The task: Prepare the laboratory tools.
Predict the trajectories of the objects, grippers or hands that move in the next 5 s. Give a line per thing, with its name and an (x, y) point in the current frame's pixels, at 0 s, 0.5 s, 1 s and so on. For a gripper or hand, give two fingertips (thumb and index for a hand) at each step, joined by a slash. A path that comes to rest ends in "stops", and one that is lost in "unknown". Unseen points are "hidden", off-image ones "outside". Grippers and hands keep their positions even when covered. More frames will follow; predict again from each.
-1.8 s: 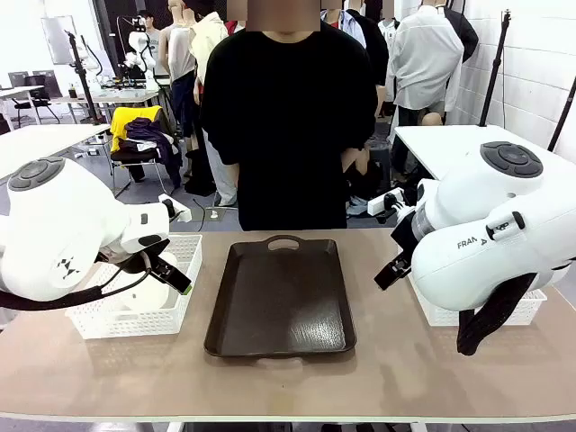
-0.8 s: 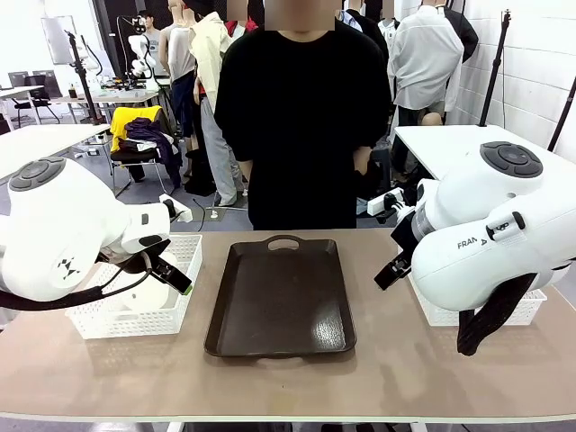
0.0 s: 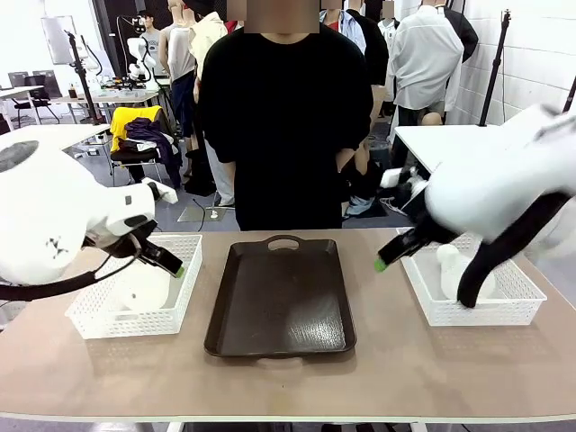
hand on the right: outside outside outside outside outside outside (361, 227)/(368, 236) (405, 208)/(423, 205) (417, 193)/(438, 205) (413, 193)/(433, 212) (408, 197)/(427, 218)
robot's left gripper: (181, 275)/(152, 260) (168, 236)/(148, 241) (137, 223)/(133, 247) (143, 233)/(136, 256) (122, 224)/(122, 257) (99, 213)/(109, 251) stops
robot's right gripper: (406, 254)/(377, 267) (439, 229)/(417, 226) (444, 231)/(438, 208) (446, 228)/(443, 204) (474, 222)/(473, 192) (483, 225)/(487, 189) stops

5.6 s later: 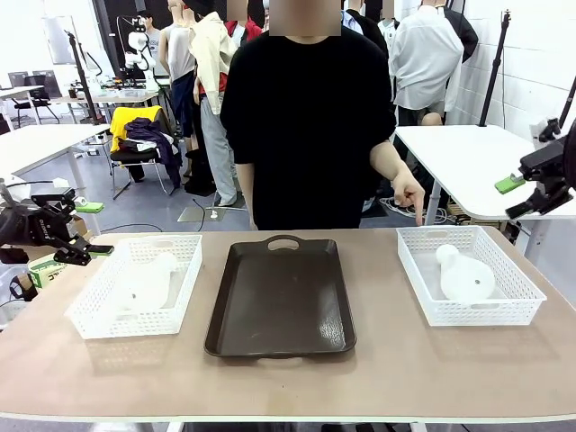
hand on the right: (402, 202)/(419, 225) (396, 203)/(412, 225) (394, 201)/(409, 223) (395, 200)/(409, 221) (395, 200)/(409, 222) (395, 201)/(409, 222) (397, 201)/(410, 221) (399, 200)/(413, 220) (398, 200)/(410, 220) (397, 200)/(407, 219) (387, 207)/(395, 223)
robot's right gripper: (509, 215)/(498, 191) (501, 213)/(466, 214) (487, 245)/(449, 248) (487, 245)/(449, 247) (487, 245)/(449, 247) (480, 248)/(441, 249) (473, 248)/(434, 250) (475, 258)/(435, 259) (474, 260)/(435, 262) (465, 263)/(441, 264) (465, 264)/(443, 264)

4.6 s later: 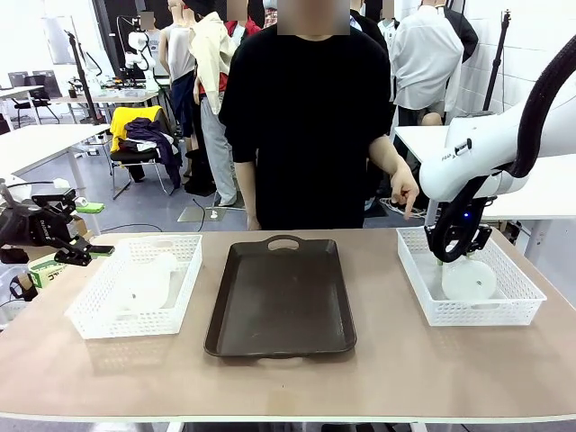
translucent white conical flask: (467, 275) (468, 275) (468, 275) (469, 275) (469, 275) (469, 274) (472, 267) (477, 254) (481, 242) (490, 237) (497, 239)
hand on the left: (259, 227)/(256, 237) (256, 227)/(254, 237) (254, 227)/(251, 238) (251, 228)/(248, 239) (249, 228)/(246, 239) (249, 228)/(246, 239) (250, 227)/(247, 238) (251, 226)/(247, 237) (252, 225)/(247, 236) (260, 221)/(253, 231) (270, 206)/(264, 213)
hand on the right: (397, 200)/(406, 219) (384, 208)/(392, 224) (372, 217)/(378, 230) (359, 226)/(364, 236) (355, 226)/(361, 236) (354, 226)/(359, 236) (355, 226)/(361, 236) (358, 225)/(364, 235) (361, 225)/(367, 235) (366, 225)/(372, 235) (372, 225)/(379, 235)
robot's right gripper: (464, 263)/(442, 264) (466, 264)/(444, 264) (466, 264)/(444, 264) (466, 264)/(444, 264) (466, 264)/(444, 264) (466, 264)/(444, 264) (474, 239)/(451, 238) (481, 214)/(457, 214) (482, 215)/(458, 215) (493, 208)/(468, 209) (496, 210)/(471, 211)

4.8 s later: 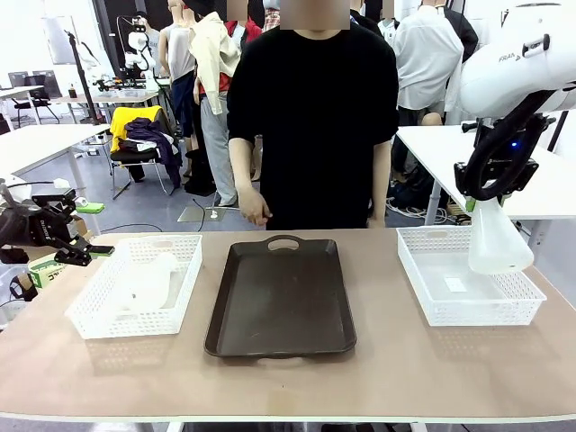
translucent white conical flask: (497, 239) (497, 240) (497, 240) (497, 240) (497, 240) (450, 237) (391, 233) (334, 247) (315, 272) (312, 263) (308, 256)
hand on the left: (271, 215)/(260, 224) (269, 193)/(269, 196) (273, 205)/(268, 218) (274, 214)/(266, 234) (270, 213)/(261, 231) (268, 213)/(260, 231) (266, 213)/(259, 231) (258, 212)/(251, 229) (227, 195)/(208, 171) (238, 168)/(212, 135) (241, 158)/(214, 122)
hand on the right: (369, 225)/(375, 235) (377, 224)/(383, 234) (379, 224)/(385, 234) (380, 224)/(386, 234) (379, 224)/(385, 234) (376, 224)/(382, 234) (373, 225)/(378, 235) (370, 225)/(376, 235) (380, 224)/(385, 234) stops
robot's right gripper: (497, 208)/(471, 209) (497, 210)/(471, 211) (497, 210)/(471, 211) (497, 210)/(471, 211) (497, 210)/(471, 211) (464, 198)/(439, 199) (396, 187)/(373, 187) (326, 219)/(305, 221) (306, 245)/(286, 249) (305, 238)/(284, 241) (302, 232)/(282, 232)

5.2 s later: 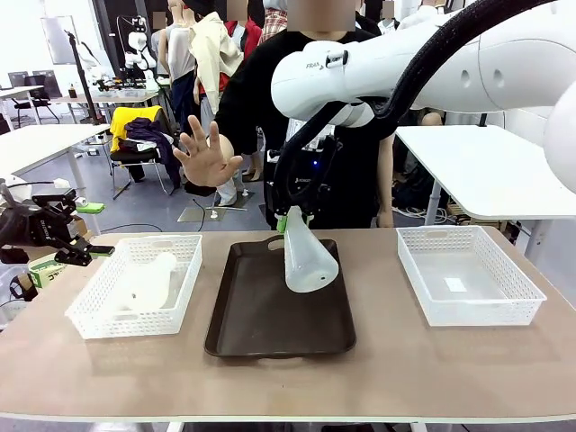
translucent white conical flask: (307, 254) (307, 254) (307, 254) (307, 254) (307, 254) (307, 254) (307, 254) (307, 254) (307, 254) (301, 244) (287, 222)
hand on the left: (240, 158)/(214, 122) (237, 168)/(215, 124) (239, 179)/(222, 127) (239, 189)/(226, 150) (239, 202)/(227, 198) (242, 191)/(215, 212) (238, 208)/(217, 202) (230, 202)/(232, 213) (246, 201)/(244, 217) (268, 216)/(263, 226) (252, 226)/(247, 236)
hand on the right: (378, 223)/(383, 233) (373, 222)/(378, 232) (373, 222)/(378, 232) (372, 223)/(378, 232) (373, 223)/(378, 233) (377, 223)/(382, 233) (384, 223)/(389, 232) (387, 223)/(392, 233) (382, 224)/(388, 234) (370, 224)/(375, 234) (360, 225)/(365, 235)
robot's right gripper: (303, 231)/(282, 231) (302, 231)/(282, 232) (302, 231)/(282, 232) (302, 231)/(282, 232) (302, 231)/(282, 232) (302, 231)/(282, 232) (302, 231)/(282, 232) (302, 231)/(282, 232) (302, 231)/(282, 232) (295, 219)/(276, 219) (277, 194)/(264, 193)

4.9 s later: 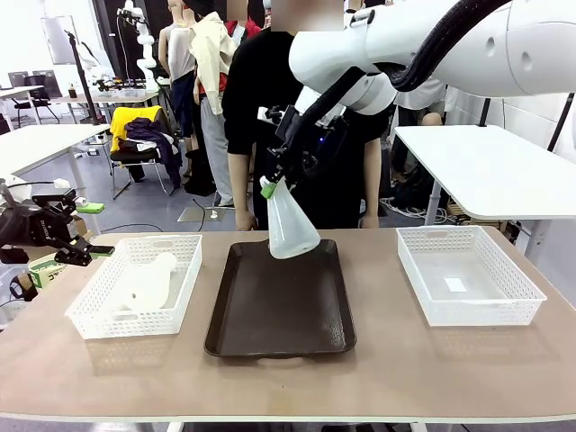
translucent white conical flask: (288, 221) (281, 223) (285, 235) (283, 234) (277, 234) (270, 230) (270, 239) (271, 248) stops
hand on the left: (254, 225)/(248, 235) (245, 228)/(241, 239) stops
hand on the right: (362, 225)/(367, 235) (353, 225)/(358, 235) stops
robot's right gripper: (281, 196)/(266, 196) (269, 197)/(264, 199) (271, 208)/(269, 212) (268, 209)/(267, 213) (264, 206)/(264, 213) (262, 205)/(261, 214) (263, 222)/(262, 231) (264, 224)/(263, 233) (278, 221)/(277, 237) (290, 220)/(289, 236) (290, 220)/(288, 236)

